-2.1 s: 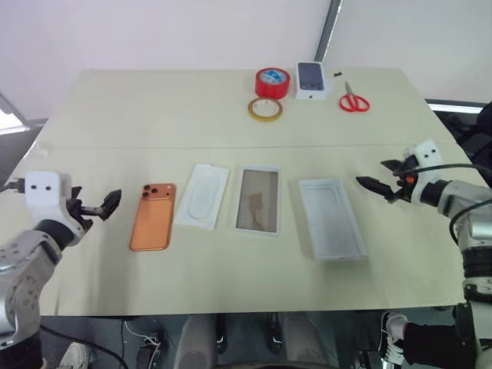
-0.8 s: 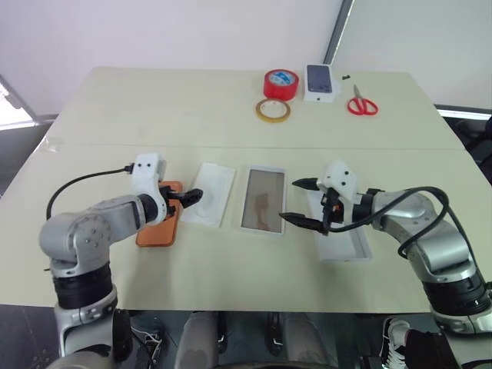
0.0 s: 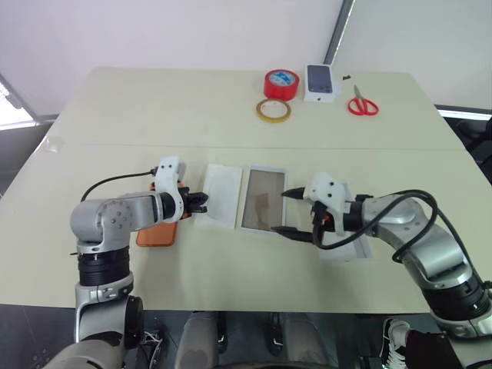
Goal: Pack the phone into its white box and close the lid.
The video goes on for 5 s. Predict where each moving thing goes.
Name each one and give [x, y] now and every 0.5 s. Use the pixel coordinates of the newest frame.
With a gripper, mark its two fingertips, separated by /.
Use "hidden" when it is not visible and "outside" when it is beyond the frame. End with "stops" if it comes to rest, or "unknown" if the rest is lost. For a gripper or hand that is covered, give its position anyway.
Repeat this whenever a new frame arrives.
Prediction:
white insert tray: [220, 196] [207, 183] [201, 165] [224, 178] [247, 191] [247, 199] [243, 201] stops
white box base with brown interior: [264, 201] [264, 201] [253, 205] [248, 203] [248, 203] [248, 203] [244, 202] stops
left gripper: [208, 197]/[207, 209] [194, 184]/[193, 196] [188, 168]/[186, 181] [211, 180]/[212, 193] [235, 190]/[235, 201] [242, 178]/[220, 186] [211, 193]/[182, 183] [201, 224]/[175, 204] [185, 216]/[157, 201] [174, 209]/[145, 204] [171, 215]/[144, 218]
right gripper: [271, 228]/[281, 194] [260, 248]/[264, 221] [255, 240]/[258, 233] [267, 222]/[272, 205] [281, 203]/[288, 178] [271, 193]/[277, 177] [255, 181]/[257, 177] [242, 185]/[243, 181] [229, 185]/[231, 182] [212, 196]/[214, 193] [195, 216]/[196, 213]

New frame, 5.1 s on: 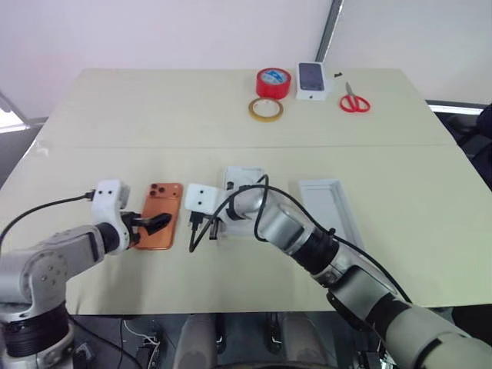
orange phone: [160, 216] [182, 215] [190, 213] [186, 212] [184, 213] [184, 210] [205, 187] [224, 186] [242, 192] [255, 197] [251, 200]
left gripper: [171, 216]/[144, 221] [190, 213]/[165, 219] [198, 212]/[177, 220] [197, 206]/[182, 219] [191, 202]/[182, 216] [181, 203]/[177, 213] [201, 181]/[197, 189] [223, 179]/[218, 187] [242, 184]/[237, 191] [258, 186]/[249, 194] [238, 183]/[225, 190]
right gripper: [191, 220]/[192, 217] [199, 217]/[200, 214] [204, 216]/[205, 213] [202, 218]/[203, 215] [201, 218]/[202, 215] [200, 218]/[201, 215] [236, 184]/[237, 182] [257, 183]/[258, 181] [272, 192]/[273, 190] [284, 198]/[286, 196] [286, 193]/[287, 191]

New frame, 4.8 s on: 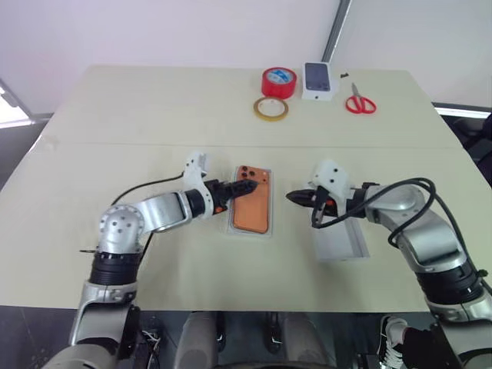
orange phone: [251, 199] [251, 201] [251, 201] [298, 215] [314, 222] [311, 221] stops
white insert tray: [251, 201] [251, 201] [251, 201] [298, 216] [314, 223] [311, 221] stops
white box base with brown interior: [251, 202] [251, 202] [251, 202] [298, 218] [314, 224] [311, 223] stops
white box lid with orange phone picture: [337, 221] [337, 221] [337, 221] [363, 231] [374, 234] [372, 233] [372, 233] [379, 225] [296, 199] [260, 214] [279, 215]
left gripper: [258, 183]/[239, 193] [209, 182]/[204, 187] [231, 201]/[229, 204] [275, 213]/[274, 215] [291, 222]/[290, 224] [267, 210]/[265, 211] [271, 228]/[269, 230] [268, 235]/[268, 238] [235, 208]/[234, 210] [220, 194]/[218, 196] [269, 209]/[268, 211]
right gripper: [286, 196]/[287, 194] [286, 188]/[287, 185] [271, 202]/[272, 199] [317, 219]/[317, 216] [333, 223]/[334, 220] [343, 216]/[348, 204] [344, 224]/[367, 213] [346, 225]/[355, 223] [275, 193]/[285, 196] [244, 200]/[254, 207] [289, 183]/[292, 190]

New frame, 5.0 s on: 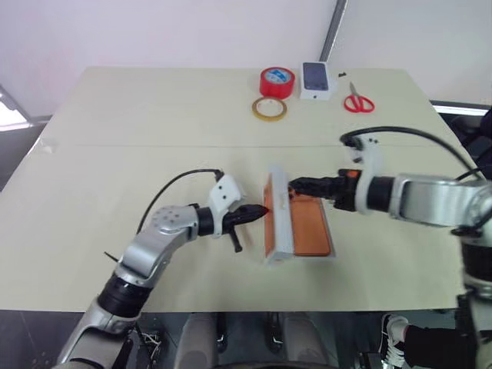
white box lid with orange phone picture: [279, 215] [296, 224] [294, 224] [300, 222] [306, 218] [312, 215] [314, 217] [315, 218] [314, 219] stops
left gripper: [269, 209]/[268, 211] [280, 204]/[278, 208] [251, 220]/[249, 222] [268, 224]/[266, 227] [277, 218]/[275, 220] [285, 214]/[283, 216] [288, 214]/[286, 216] [282, 211]/[281, 213] [287, 191]/[286, 193] [283, 202]/[281, 204] [231, 175]/[229, 177]
right gripper: [289, 183]/[292, 190] [328, 195]/[339, 177] [324, 204]/[327, 197] [326, 208]/[329, 202] [330, 212]/[332, 208] [334, 214]/[336, 210] [336, 215]/[338, 211] [344, 216]/[346, 213] [347, 228]/[348, 225] [343, 240]/[344, 238] [355, 188]/[357, 186]

